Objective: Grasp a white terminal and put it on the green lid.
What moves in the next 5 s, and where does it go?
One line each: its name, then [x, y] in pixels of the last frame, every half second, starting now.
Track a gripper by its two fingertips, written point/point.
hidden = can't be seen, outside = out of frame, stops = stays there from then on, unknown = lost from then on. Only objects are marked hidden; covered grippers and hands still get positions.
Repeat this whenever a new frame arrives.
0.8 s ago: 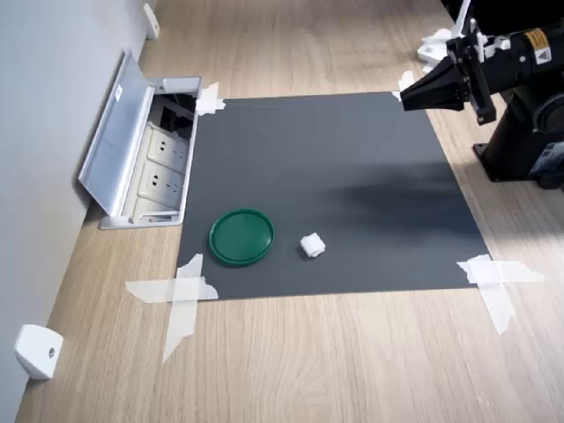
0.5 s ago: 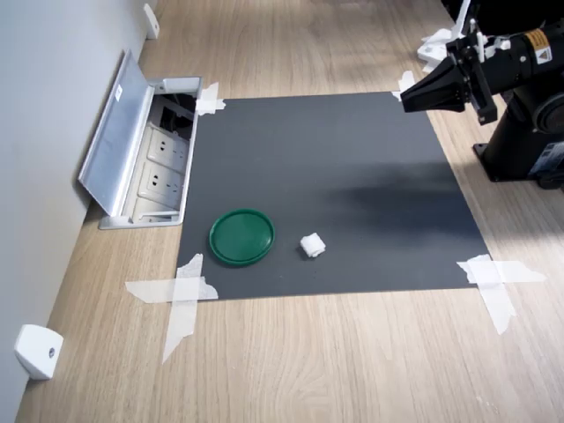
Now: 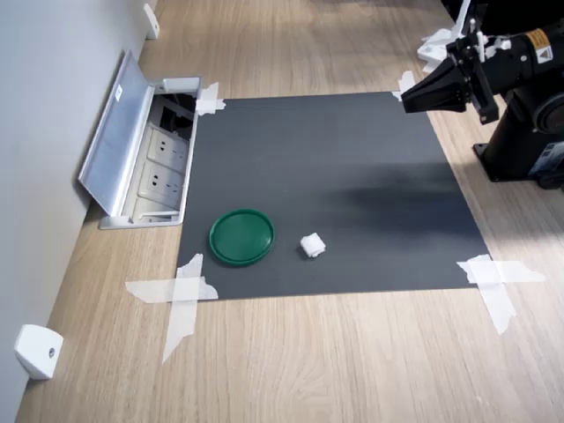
gripper: [407, 104]/[407, 104] [407, 54]/[407, 54] [353, 51]/[353, 51] [348, 114]/[348, 114] [322, 116]/[321, 115] [346, 153]/[303, 127] [352, 181]/[311, 147] [334, 215]/[300, 180] [339, 250]/[303, 215] [331, 249]/[300, 213] [334, 258]/[303, 224]

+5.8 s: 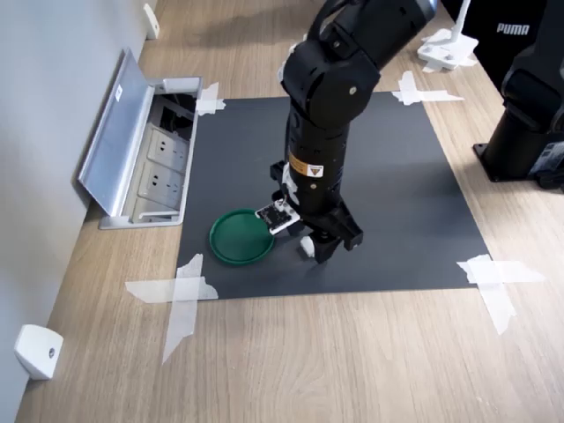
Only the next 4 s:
white terminal: [313, 245] [284, 223] [255, 200] [240, 199] [246, 221] [249, 226] stops
gripper: [323, 258]/[296, 229] [317, 252]/[301, 236] [278, 220]/[258, 203] [252, 215]/[234, 201] [255, 230]/[237, 217] [256, 231]/[222, 207] [258, 133]/[249, 125] [351, 57]/[350, 56] [410, 59]/[410, 59]

